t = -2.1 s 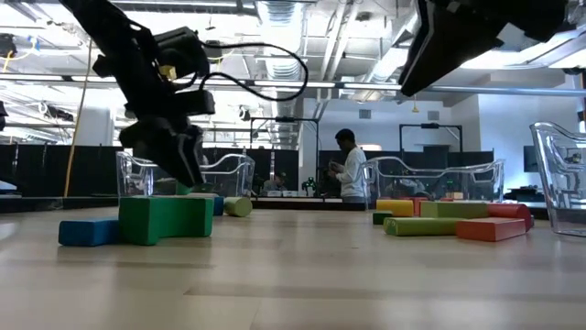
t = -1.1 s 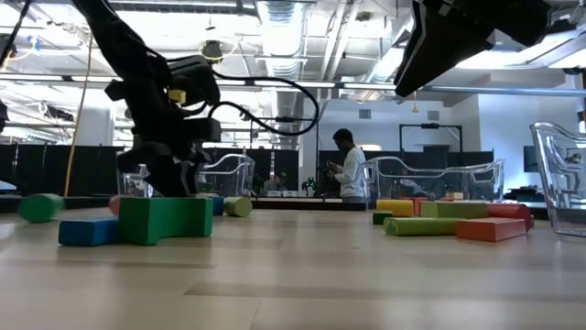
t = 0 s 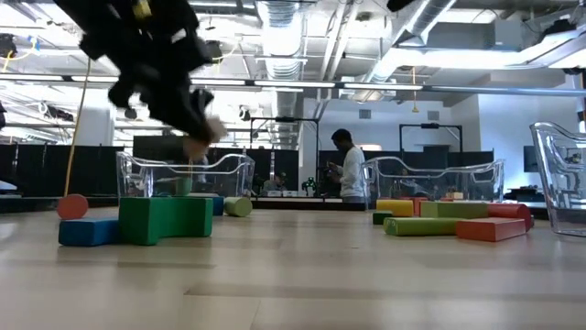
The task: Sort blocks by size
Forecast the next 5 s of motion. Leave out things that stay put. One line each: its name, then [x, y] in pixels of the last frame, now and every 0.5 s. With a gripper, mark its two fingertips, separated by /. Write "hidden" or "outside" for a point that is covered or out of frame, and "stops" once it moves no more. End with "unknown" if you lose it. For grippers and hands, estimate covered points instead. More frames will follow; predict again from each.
natural wood block: [203, 138] [195, 68] [188, 11] hidden hidden hidden hidden hidden hidden hidden hidden
red cylinder: [72, 207] [86, 207] [103, 206] [128, 205] hidden hidden hidden hidden hidden hidden hidden
robot's left gripper: [212, 137]/[209, 137] [224, 30]/[219, 28] outside outside outside outside outside outside outside outside outside
robot's right gripper: [386, 10]/[390, 8] outside outside outside outside [335, 24]/[337, 21] [310, 62]/[313, 58] [296, 25]/[300, 27] [279, 12]/[290, 13] outside outside

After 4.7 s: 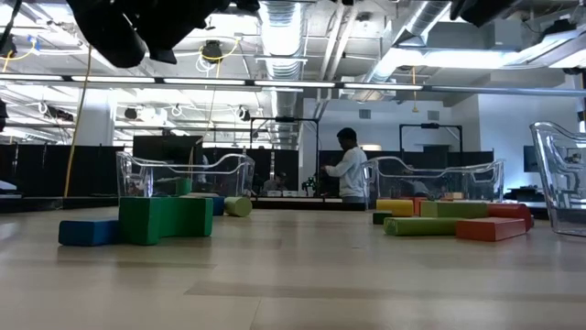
natural wood block: hidden hidden hidden hidden hidden hidden [381, 67] [406, 129] [412, 170] [415, 188] [415, 191]
robot's left gripper: outside outside outside outside outside outside [233, 98]/[211, 89] [215, 90]/[188, 83] [207, 86]/[178, 78] [203, 93]/[174, 85] [202, 95]/[173, 88]
robot's right gripper: outside outside outside outside outside outside [382, 79]/[390, 76] [407, 138]/[415, 135] [411, 181]/[420, 180] [414, 201]/[424, 201] [404, 176]/[418, 176]

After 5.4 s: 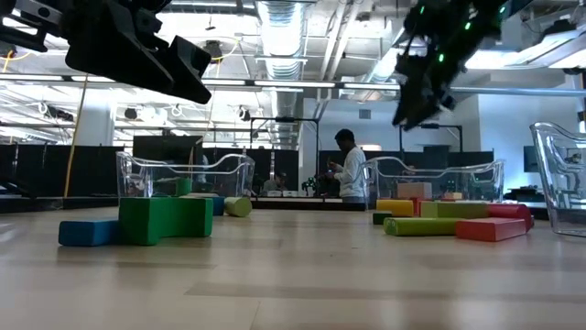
robot's left gripper: [201, 97]/[171, 90] [199, 99]/[170, 92] [198, 101]/[169, 93] [192, 110]/[163, 102] [173, 142]/[144, 140] [84, 190]/[44, 190] [11, 179]/outside outside outside outside outside
robot's right gripper: [390, 124]/[401, 130] [385, 44]/[382, 64] [405, 27]/[381, 55] [372, 55]/[345, 77] [338, 52]/[324, 67] [336, 48]/[322, 64] [330, 38]/[318, 55] [331, 34]/[318, 52] [331, 32]/[318, 51] [331, 31]/[318, 51] [355, 10]/[332, 35]

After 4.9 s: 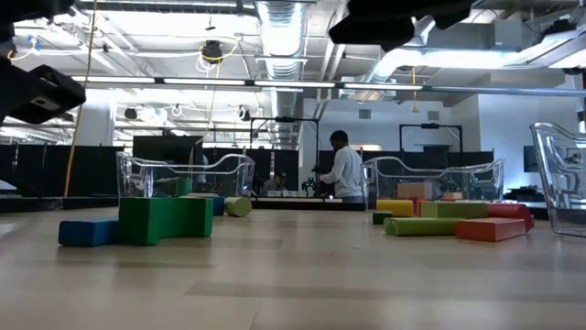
red block: hidden hidden [0, 225] [1, 221] [36, 180] [160, 22] hidden hidden hidden hidden hidden
robot's left gripper: outside outside outside outside [63, 189]/[53, 195] outside outside outside outside outside outside
robot's right gripper: [350, 13]/[329, 37] [406, 25]/[365, 47] [458, 28]/[397, 48] [469, 26]/[404, 47] [460, 30]/[399, 49] outside/[328, 14] outside outside outside/[250, 6] outside outside

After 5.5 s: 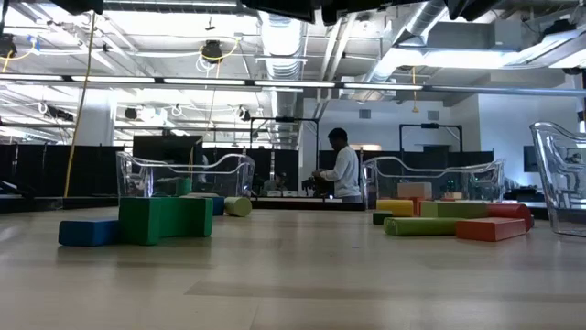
red block: hidden [375, 7] [450, 24] [576, 53] hidden hidden hidden [575, 215] stops
robot's left gripper: outside outside [188, 21]/[157, 6] [156, 32]/[116, 17] [153, 41]/[112, 26] [151, 44]/[111, 30] [151, 44]/[111, 29] [151, 45]/[111, 28] [147, 61]/[108, 46] [147, 63]/[109, 48] [152, 71]/[117, 59]
robot's right gripper: outside [304, 20]/[306, 24] [492, 62]/[485, 70] outside outside outside outside outside outside outside/[471, 12] outside/[396, 4]

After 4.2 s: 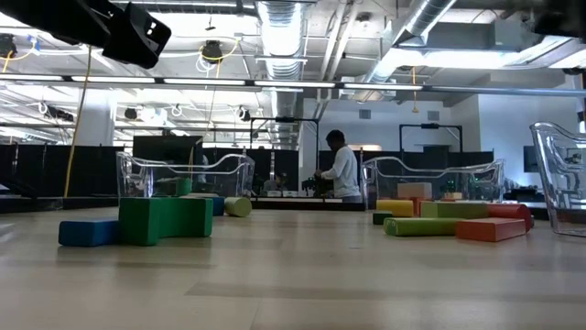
robot's left gripper: [147, 61]/[109, 46] [146, 64]/[108, 49] [156, 75]/[124, 66] [157, 82]/[127, 73] [162, 95]/[139, 91] [169, 95]/[154, 97] [160, 94]/[141, 94] stops
robot's right gripper: outside outside outside/[376, 14] [314, 99]/[310, 104] [246, 123]/[256, 126] [251, 137]/[262, 141] [309, 193]/[312, 191] [381, 186]/[377, 181] [470, 187]/[452, 178] [450, 187]/[434, 177] [463, 214]/[447, 202]

